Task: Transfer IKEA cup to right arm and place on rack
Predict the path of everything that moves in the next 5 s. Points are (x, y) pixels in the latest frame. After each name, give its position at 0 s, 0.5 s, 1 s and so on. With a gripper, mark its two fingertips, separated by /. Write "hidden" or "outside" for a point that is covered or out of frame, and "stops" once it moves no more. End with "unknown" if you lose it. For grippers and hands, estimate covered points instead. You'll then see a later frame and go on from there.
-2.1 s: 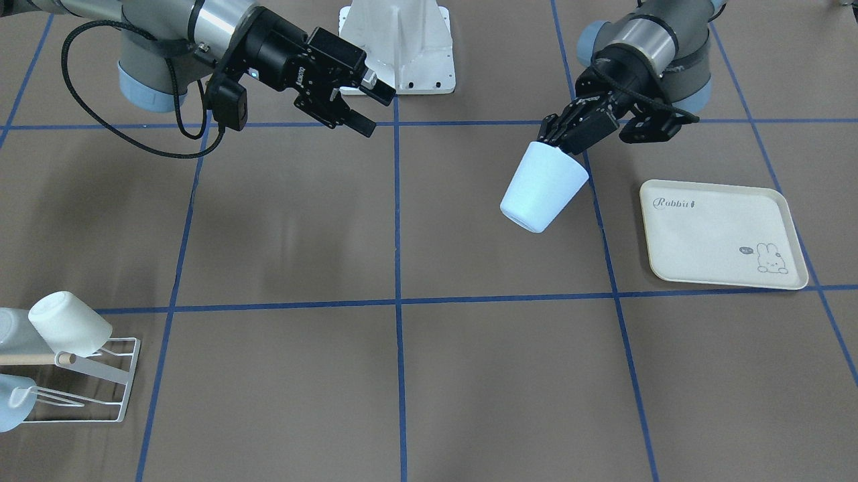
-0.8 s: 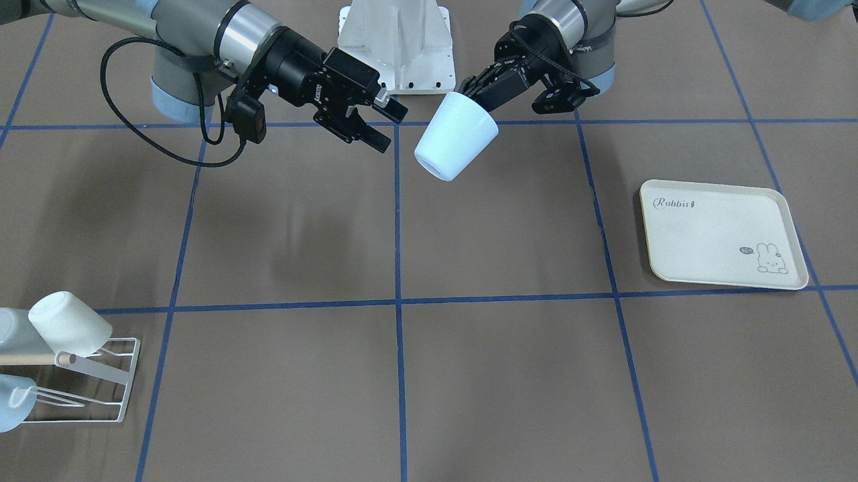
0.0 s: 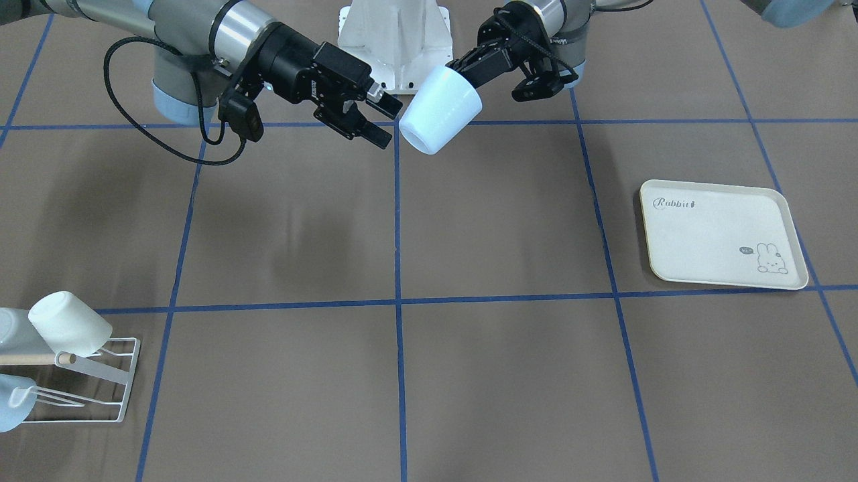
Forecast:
light blue cup: (440, 110) (434, 113) (428, 116) (421, 117) (414, 115) (407, 111) (400, 107) (397, 106) (398, 107) (371, 147) (331, 199)
robot's left gripper: (432, 102)/(433, 101) (426, 102)/(427, 101) (421, 108)/(421, 108) (415, 109)/(416, 109) (406, 109)/(407, 108) (403, 106)/(403, 106) (395, 100)/(395, 100) (392, 99)/(395, 98) (391, 99)/(416, 88) (392, 99)/(417, 85) (396, 107)/(412, 83)
robot's right gripper: (398, 112)/(388, 141) (399, 116)/(389, 144) (400, 116)/(390, 144) (402, 115)/(391, 143) (402, 114)/(392, 142) (403, 115)/(392, 143) (402, 117)/(392, 144) (407, 124)/(400, 143) (406, 127)/(399, 146) (382, 154)/(378, 173) (339, 218)/(330, 237)

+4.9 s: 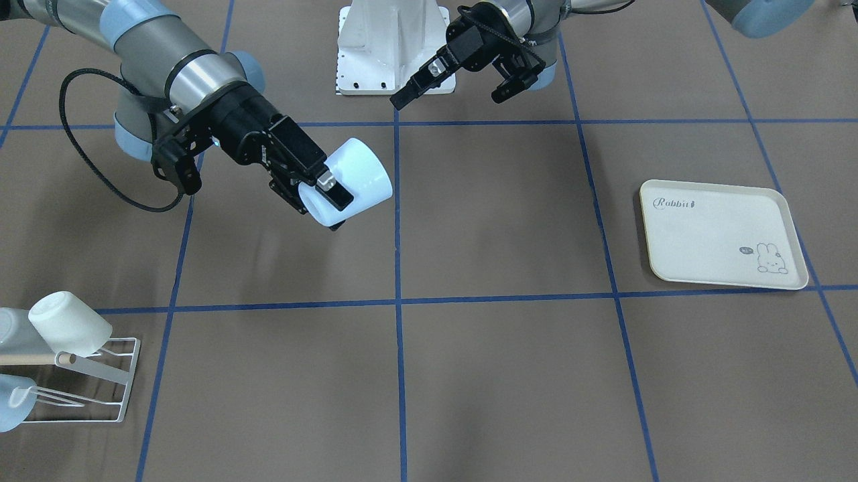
light blue cup: (346, 182) (273, 261) (184, 320) (99, 373) (40, 409) (23, 421) (17, 426) (11, 431) (11, 425) (12, 416) (15, 407)
robot's left gripper: (395, 103)/(415, 83) (403, 132)/(400, 102) (433, 173)/(409, 153) (487, 182)/(446, 175) (556, 188)/(506, 190) (656, 191)/(597, 195) (727, 186)/(668, 184) (782, 179)/(724, 174) stops
robot's right gripper: (347, 204)/(341, 223) (279, 282)/(261, 297) (180, 359)/(146, 363) (100, 403)/(49, 400) (18, 450)/outside outside outside outside outside outside (6, 445)/outside

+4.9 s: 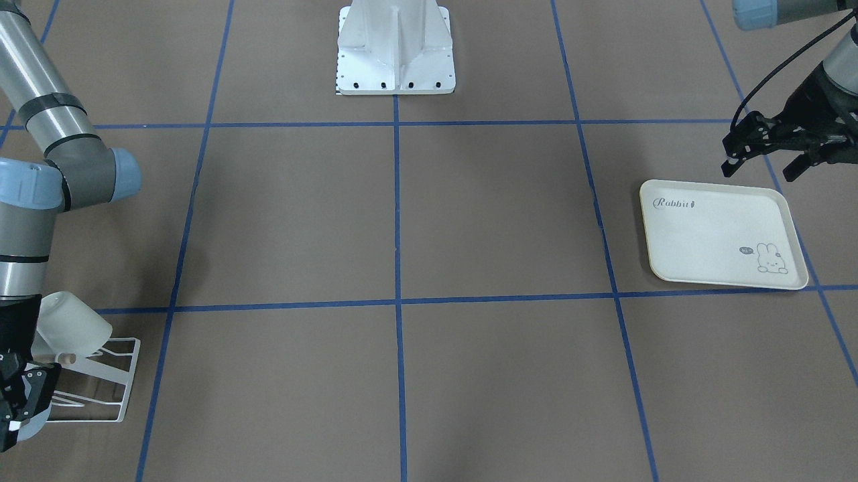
light blue cup: (13, 408) (23, 402) (38, 400) stops
robot's left gripper: (785, 177)/(728, 172) (785, 175)/(728, 171) (785, 175)/(727, 171) (784, 175)/(727, 170) (786, 174)/(729, 169) (828, 172)/(768, 165) outside/(830, 154) outside/(841, 154) outside/(852, 151) outside outside
robot's right gripper: (2, 448)/outside (15, 437)/outside (20, 431)/outside (32, 424)/outside (17, 425)/outside outside outside outside outside outside outside

